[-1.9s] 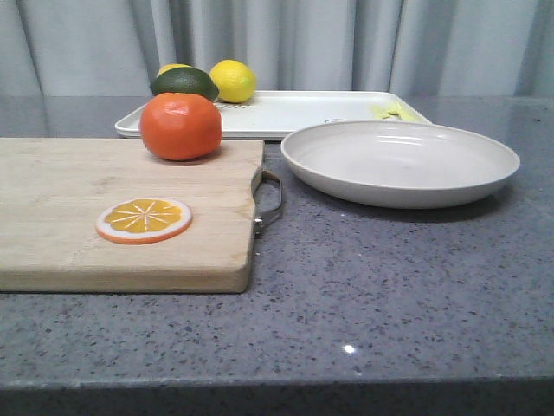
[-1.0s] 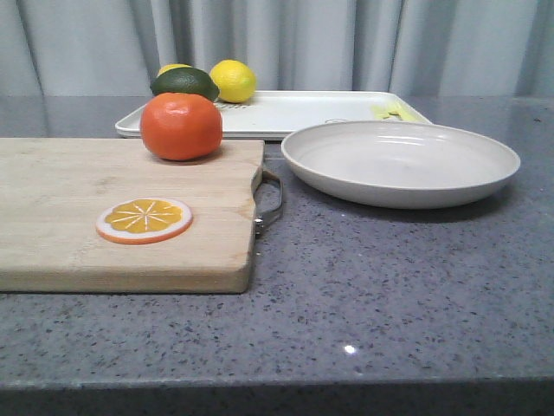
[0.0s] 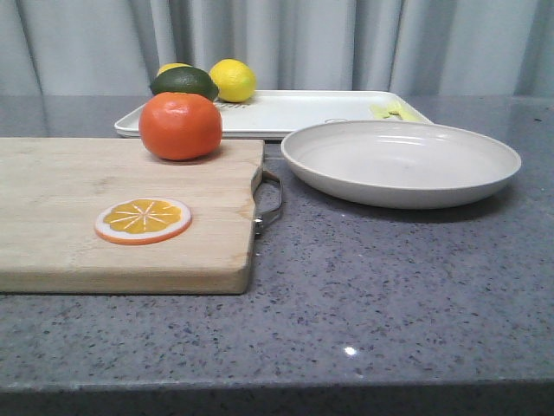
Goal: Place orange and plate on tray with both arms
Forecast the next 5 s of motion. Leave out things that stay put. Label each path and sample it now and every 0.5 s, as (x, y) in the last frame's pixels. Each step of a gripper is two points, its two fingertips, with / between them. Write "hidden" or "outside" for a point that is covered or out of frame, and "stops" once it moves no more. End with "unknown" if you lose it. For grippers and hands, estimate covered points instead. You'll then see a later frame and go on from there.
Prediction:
robot's left gripper: outside outside outside outside outside outside (62, 12)/outside (155, 64)/(208, 52) (161, 97)/(213, 87) (161, 116)/(214, 106) (164, 115)/(210, 107)

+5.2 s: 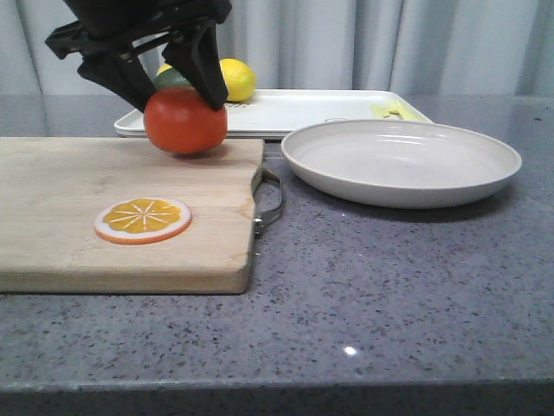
whole orange: (185, 120) (309, 84) (385, 128) (396, 144) (394, 146) stops
robot's left gripper: (165, 111)/(210, 103) (270, 55)/(318, 44) (375, 111)/(431, 105) (371, 128)/(429, 124) (366, 128)/(432, 125) (356, 43)/(400, 34) outside outside outside stops

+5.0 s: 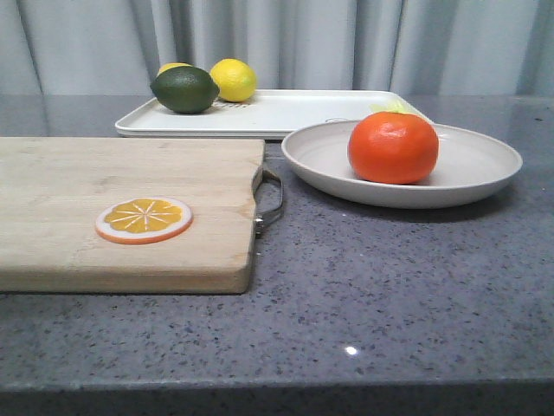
whole orange: (393, 148) (393, 148) (393, 148) (395, 150) (372, 113) (330, 69) (303, 69) (287, 88) (285, 96) (281, 100) (276, 98)
round white plate: (401, 164) (401, 164) (401, 164) (401, 166) (381, 127) (344, 77) (317, 70) (299, 85) (298, 91) (296, 99) (293, 107)
robot's right gripper: outside (505, 100)/(546, 104) (485, 152)/(523, 155) (493, 151)/(497, 152) (479, 134)/(483, 135) (433, 41)/(437, 43) (389, 57)/(392, 58) (369, 77)/(372, 78) (366, 91)/(369, 92) (364, 89)/(369, 91) (360, 83)/(371, 86)

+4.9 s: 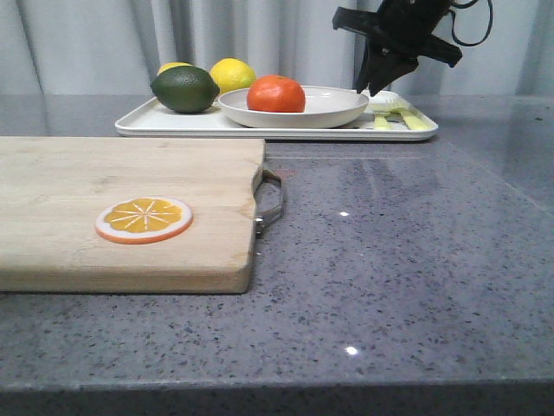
robot's right gripper: (360, 86)/(371, 89) (377, 76)/(377, 76) (375, 32)/(375, 32) outside outside outside outside outside stops

